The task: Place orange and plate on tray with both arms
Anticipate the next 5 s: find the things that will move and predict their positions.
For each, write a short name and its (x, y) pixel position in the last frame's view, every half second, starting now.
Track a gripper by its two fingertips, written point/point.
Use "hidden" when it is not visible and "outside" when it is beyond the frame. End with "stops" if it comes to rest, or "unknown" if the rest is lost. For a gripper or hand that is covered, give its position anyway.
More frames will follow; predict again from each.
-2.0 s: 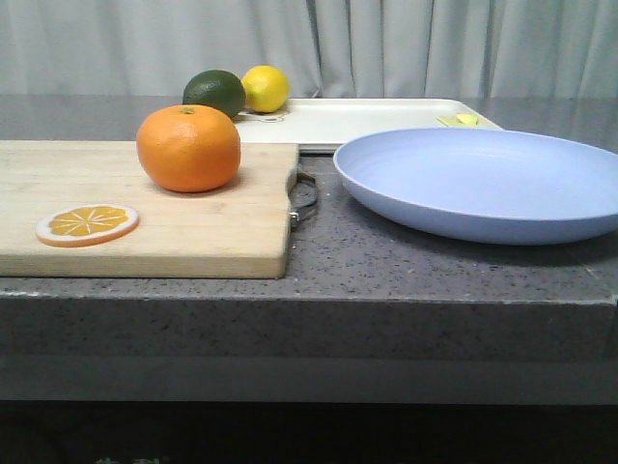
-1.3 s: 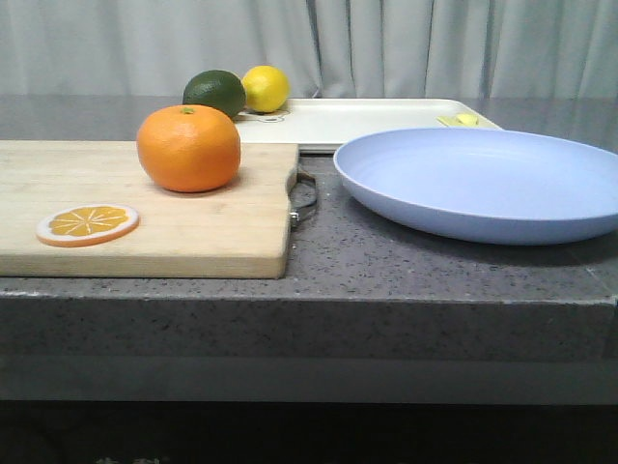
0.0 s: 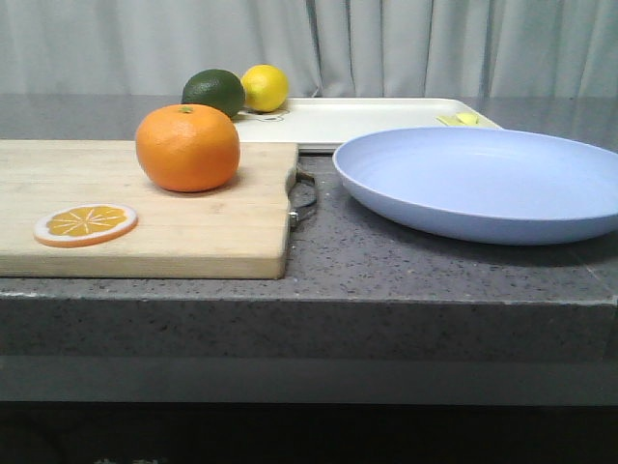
whole orange: (188, 149) (188, 149) (188, 149) (188, 149) (188, 149) (188, 149) (188, 149) (193, 150) (210, 122) (444, 87) (499, 158)
robot's left gripper: outside outside outside outside outside (59, 2)/outside (190, 91)/(256, 98) (182, 161)/(249, 171) (204, 135)/(260, 141) (428, 82)/(494, 85) (486, 148)/(565, 161)

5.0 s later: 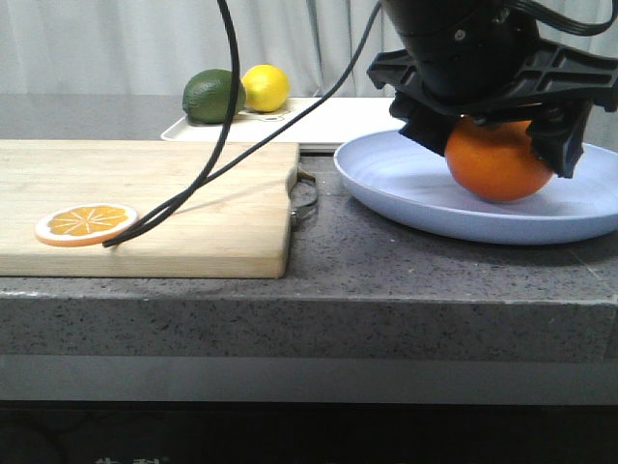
whole orange: (499, 159) (510, 156) (515, 156) (515, 156) (515, 156) (515, 156) (515, 156) (515, 156) (515, 156) (515, 156) (503, 143)
light blue plate: (489, 185) (489, 185) (489, 185) (489, 185) (489, 185) (489, 185) (489, 185) (489, 185) (489, 185) (489, 185) (482, 173)
robot's left gripper: (486, 148)/(565, 161) (484, 75)/(556, 86) (474, 116)/(475, 116) (423, 146)/(423, 146) (257, 38)/(257, 38) outside outside outside outside outside outside
robot's right gripper: outside outside outside outside outside outside outside outside outside outside (594, 163)/(606, 168)

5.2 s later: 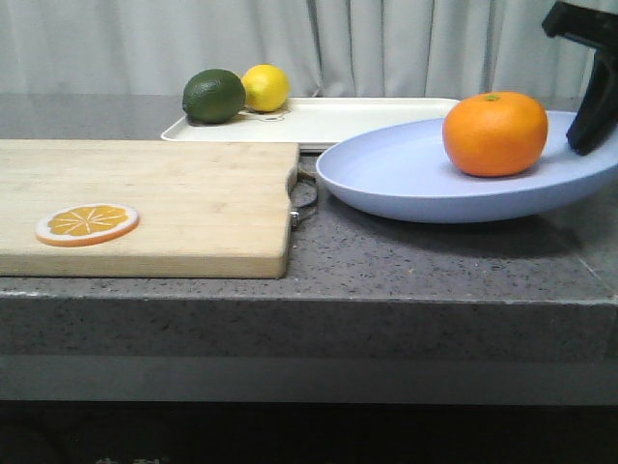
whole orange: (495, 134) (411, 98) (317, 72) (282, 97) (278, 101) stops
light blue plate: (477, 166) (431, 121) (378, 84) (336, 110) stops
robot's right gripper: (593, 133)/(602, 137) (549, 44)/(555, 47) (477, 71)/(481, 74) (430, 104)/(434, 107) (440, 48)/(459, 64) (497, 2)/(497, 2) (563, 26)/(563, 26) outside outside outside outside

